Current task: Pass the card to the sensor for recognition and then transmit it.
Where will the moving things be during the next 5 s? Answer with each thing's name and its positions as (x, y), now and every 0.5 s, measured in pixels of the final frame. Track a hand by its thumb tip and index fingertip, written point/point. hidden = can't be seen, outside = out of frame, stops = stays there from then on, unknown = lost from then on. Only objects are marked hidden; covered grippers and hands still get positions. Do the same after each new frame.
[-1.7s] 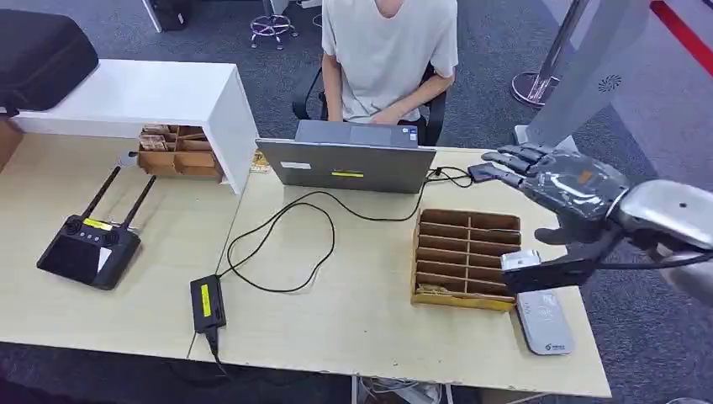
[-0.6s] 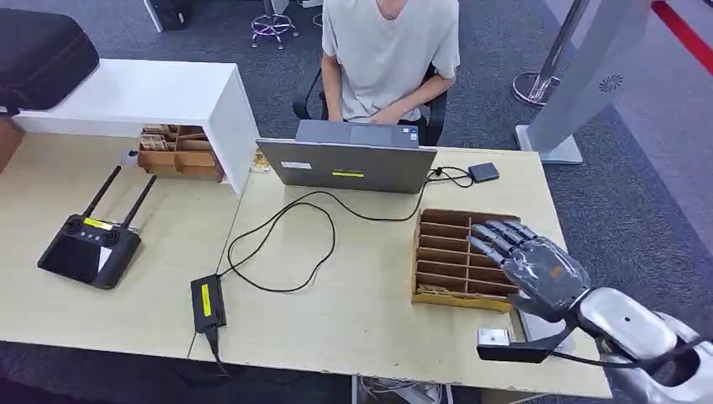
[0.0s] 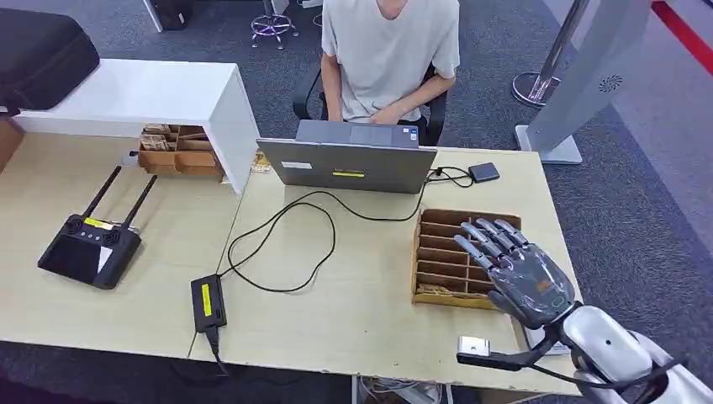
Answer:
robot hand: (489, 295)/(455, 238) (497, 302)/(460, 242) (502, 303)/(463, 243) (501, 304)/(464, 243) (497, 340)/(462, 278) (495, 356)/(463, 293) (467, 357)/(440, 298) (458, 360)/(432, 300) (450, 351)/(427, 295) (444, 337)/(422, 281) (443, 325)/(421, 268)

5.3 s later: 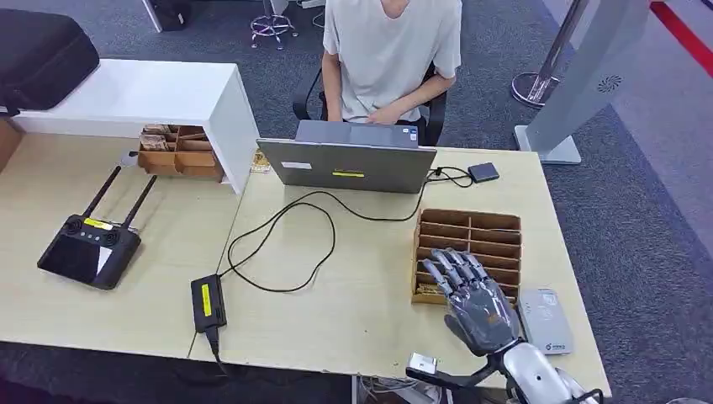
robot hand: (446, 318)/(424, 261) (467, 302)/(451, 245) (495, 295)/(484, 238) (503, 296)/(493, 241) (508, 295)/(501, 258) (510, 295)/(506, 268) (510, 295)/(505, 263) (509, 295)/(500, 239) (509, 297)/(500, 238) (504, 297)/(493, 239) (486, 296)/(473, 238)

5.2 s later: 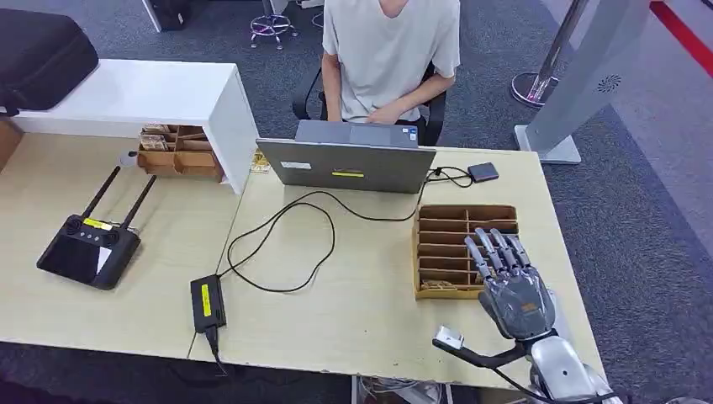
robot hand: (480, 295)/(467, 238) (477, 296)/(465, 240) (470, 314)/(456, 259) (451, 330)/(434, 276) (433, 338)/(417, 283) (423, 330)/(406, 275) (418, 316)/(399, 261) (425, 302)/(408, 247) (437, 298)/(424, 252) (445, 295)/(437, 268) (450, 295)/(446, 280)

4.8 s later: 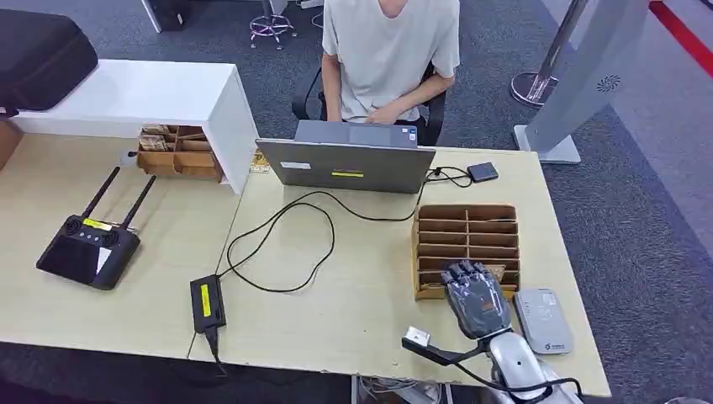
yellow printed card: (438, 287) (442, 287) (443, 287) (445, 273) (447, 246) (459, 206) (454, 156) (448, 105) (440, 99) (321, 112) hidden
robot hand: (449, 294)/(444, 277) (450, 295)/(446, 280) (451, 295)/(447, 280) (453, 280)/(450, 266) (458, 254)/(453, 238) (468, 213)/(464, 197) (464, 162)/(459, 146) (459, 112)/(454, 94) (450, 107)/(440, 90) (444, 112)/(426, 65) (465, 116)/(448, 59)
human hand on the right: (368, 117)/(361, 125) (368, 117)/(361, 125) (368, 117)/(361, 125) (368, 117)/(361, 125) (368, 116)/(361, 125) (381, 87)/(378, 93) (400, 93)/(406, 104) (420, 102)/(435, 120) (421, 103)/(433, 112) (332, 108)/(333, 115) (298, 125)/(297, 135)

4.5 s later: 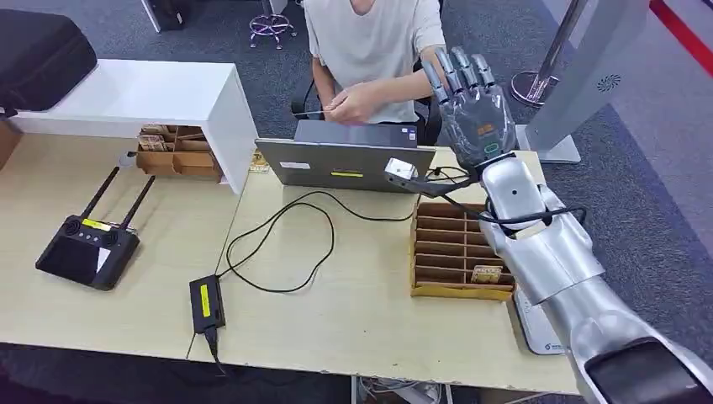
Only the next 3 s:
yellow printed card: (313, 113) hidden hidden hidden (271, 129) (298, 100) hidden
robot hand: (443, 113)/(426, 64) (467, 116)/(450, 59) (490, 119)/(474, 54) (524, 112)/(512, 45) outside outside outside
human hand on the right: (325, 108)/(326, 115) (296, 126)/(295, 136) (267, 144)/(264, 158) (256, 151)/(253, 166) (268, 129)/(261, 147) (301, 89)/(287, 109) (353, 96)/(342, 109)

